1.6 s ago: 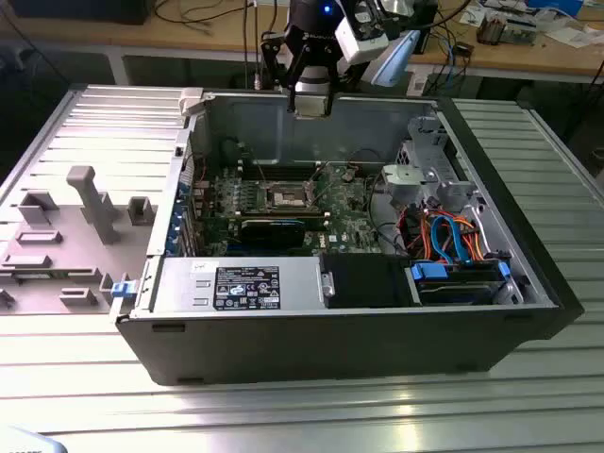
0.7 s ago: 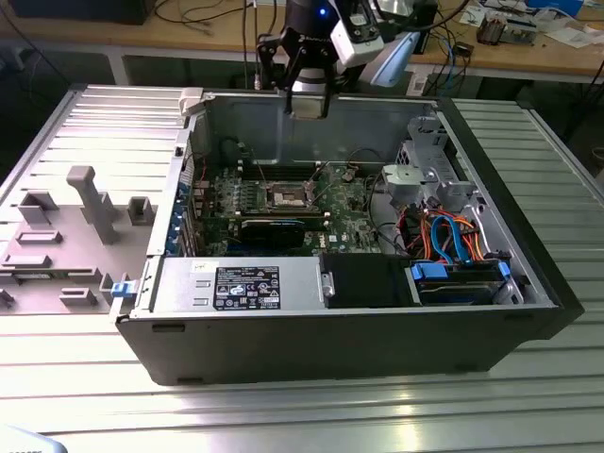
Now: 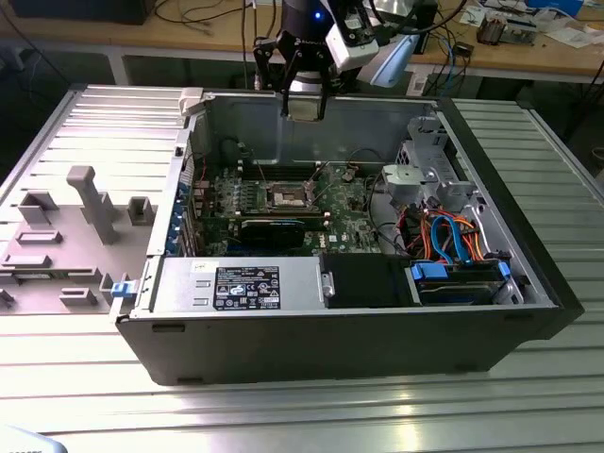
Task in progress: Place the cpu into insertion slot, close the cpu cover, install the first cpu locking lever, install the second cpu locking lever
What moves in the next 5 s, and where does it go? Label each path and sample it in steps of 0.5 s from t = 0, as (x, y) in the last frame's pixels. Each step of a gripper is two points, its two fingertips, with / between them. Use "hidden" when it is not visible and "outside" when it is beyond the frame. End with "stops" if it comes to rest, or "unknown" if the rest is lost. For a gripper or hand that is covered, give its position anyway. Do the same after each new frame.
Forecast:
silver CPU chip: (303, 110) (300, 114) (298, 116) (297, 118) (297, 119) (296, 121) (296, 122) stops
gripper: (317, 117)/(287, 116) (314, 121)/(284, 119) (313, 123)/(283, 121) (312, 124)/(282, 122) (312, 126)/(281, 124) (311, 127)/(281, 126) stops

